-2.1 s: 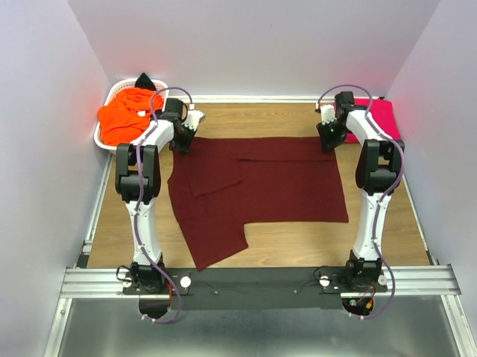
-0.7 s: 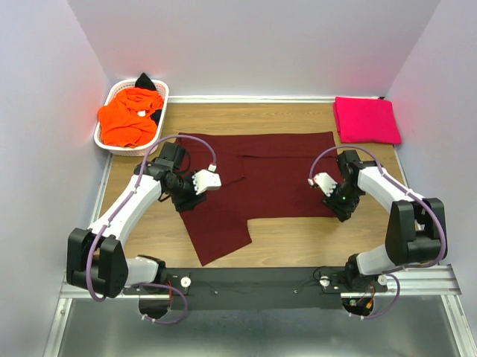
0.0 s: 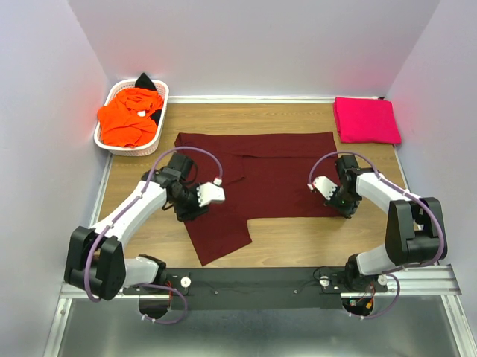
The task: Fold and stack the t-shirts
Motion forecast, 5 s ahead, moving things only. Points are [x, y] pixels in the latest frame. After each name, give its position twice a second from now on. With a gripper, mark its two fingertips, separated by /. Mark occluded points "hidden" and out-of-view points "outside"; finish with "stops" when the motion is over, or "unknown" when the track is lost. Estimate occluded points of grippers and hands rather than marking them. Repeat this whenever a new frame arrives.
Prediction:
maroon t-shirt: [251, 184] [251, 184] [250, 184] [251, 184] [257, 173] [258, 167] stops
robot's left gripper: [192, 207]/[194, 219] [196, 221]/[196, 234] [194, 225]/[194, 225] [194, 218]/[194, 218] [189, 188]/[189, 188] [190, 166]/[190, 166] [192, 161]/[192, 161] [191, 161]/[191, 161] [177, 143]/[181, 153] [161, 176]/[168, 183] [168, 185]/[174, 191]
robot's right gripper: [345, 216]/[345, 216] [345, 216]/[345, 216] [345, 214]/[345, 214] [350, 211]/[350, 211] [349, 192]/[349, 192] [344, 176]/[344, 176] [341, 169]/[341, 169] [339, 164]/[339, 164] [336, 163]/[342, 157] [338, 177]/[345, 175] [334, 184]/[342, 182]

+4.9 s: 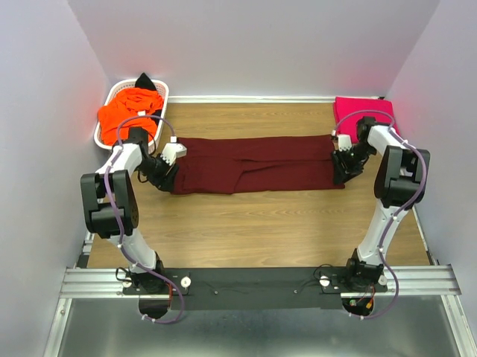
robot's left gripper: [167, 183]/[173, 190] [174, 193]/[174, 193] [172, 196]/[174, 198] [175, 184]/[179, 189] [187, 197]/[190, 201] [186, 197]/[190, 201] [185, 197]/[189, 200] stops
robot's right gripper: [334, 184]/[342, 182] [338, 185]/[338, 185] [341, 192]/[345, 191] [322, 168]/[329, 166] [260, 180]/[267, 178] [236, 194]/[244, 192] [227, 202]/[234, 201] stops

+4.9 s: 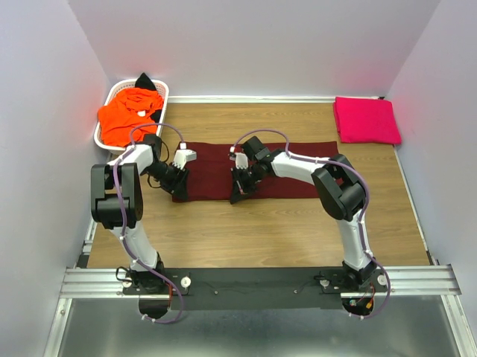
robot's left gripper: [183, 196]/[187, 198] [187, 196]/[188, 197] [188, 193]/[188, 193] [186, 163]/[186, 163] [190, 149]/[190, 149] [194, 148]/[194, 148] [194, 162]/[194, 162] [192, 172]/[192, 172] [191, 186]/[191, 186] stops
robot's right gripper: [231, 202]/[231, 202] [231, 202]/[231, 202] [231, 201]/[231, 201] [233, 178]/[233, 178] [234, 167]/[234, 167] [240, 155]/[240, 155] [241, 159]/[241, 159] [243, 170]/[243, 170] [245, 181]/[245, 181] [239, 180]/[246, 181] [232, 178]/[237, 178]

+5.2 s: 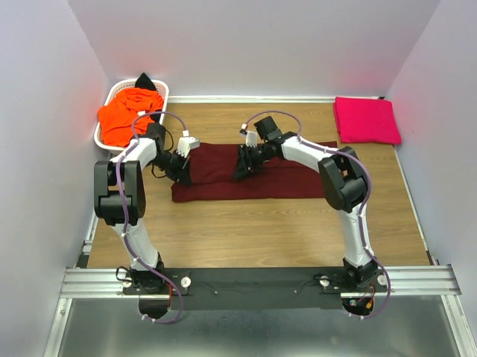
robot's left gripper: [191, 183]/[191, 183] [191, 183]/[191, 183] [191, 183]/[191, 183] [189, 190]/[189, 190] [189, 175]/[191, 177] [201, 172]/[201, 172] [196, 161]/[197, 162] [204, 169]/[205, 170] [200, 172]/[200, 172] [205, 121]/[207, 122] [208, 154]/[210, 155]
robot's right gripper: [233, 178]/[238, 178] [234, 181]/[234, 181] [233, 178]/[233, 178] [237, 185]/[237, 185] [234, 175]/[235, 175] [228, 181]/[228, 181] [234, 167]/[240, 167] [286, 152]/[292, 150] [302, 174]/[307, 172] [279, 192]/[283, 190] [285, 189]/[289, 187]

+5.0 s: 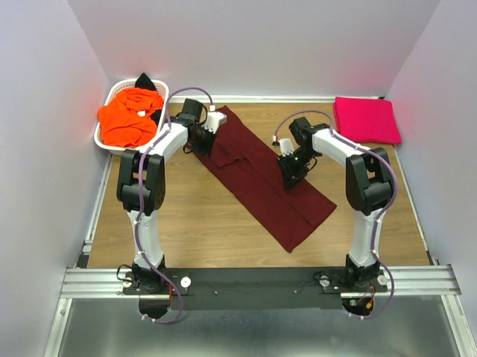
maroon t-shirt: [259, 178] [258, 184] [256, 182] [257, 182] [259, 180] [260, 172] [258, 167] [257, 166] [256, 166] [255, 166] [252, 169]
robot's left gripper: [208, 154]/[210, 155] [218, 145]/[219, 145] [231, 123]/[236, 127] [225, 136]/[229, 137] [228, 145]/[231, 146] [231, 138]/[233, 139] [225, 131]/[228, 132] [215, 117]/[228, 124] [215, 139]/[220, 143] [214, 183]/[217, 186] [209, 185]/[211, 204]
robot's right gripper: [285, 189]/[289, 187] [277, 208]/[281, 207] [258, 188]/[263, 187] [256, 142]/[260, 142] [261, 142]/[265, 142] [266, 135]/[269, 136] [264, 133]/[268, 133] [260, 124]/[273, 123] [275, 151]/[279, 150] [277, 194]/[279, 194] [274, 195]/[283, 188]

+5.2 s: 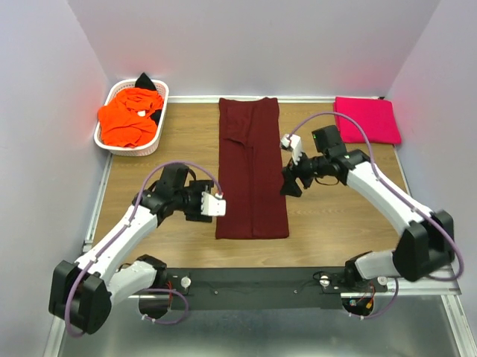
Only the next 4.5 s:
maroon t-shirt: [251, 170] [251, 170] [251, 170] [251, 170] [251, 170] [251, 170] [251, 170] [252, 170] [251, 164] [251, 155]
robot's left gripper: [210, 190]/[209, 212] [218, 174]/[217, 200] [218, 187]/[213, 212] [221, 227]/[217, 236] [223, 236]/[220, 241] [227, 233]/[223, 239] [225, 233]/[221, 239] [223, 236]/[223, 236] [223, 222]/[223, 222] [223, 187]/[223, 187]
robot's right gripper: [280, 192]/[288, 178] [280, 192]/[285, 170] [286, 212]/[284, 185] [289, 243]/[283, 227] [287, 244]/[282, 231] [286, 240]/[283, 231] [284, 234]/[284, 234] [286, 233]/[286, 233] [285, 224]/[285, 224] [283, 189]/[283, 189]

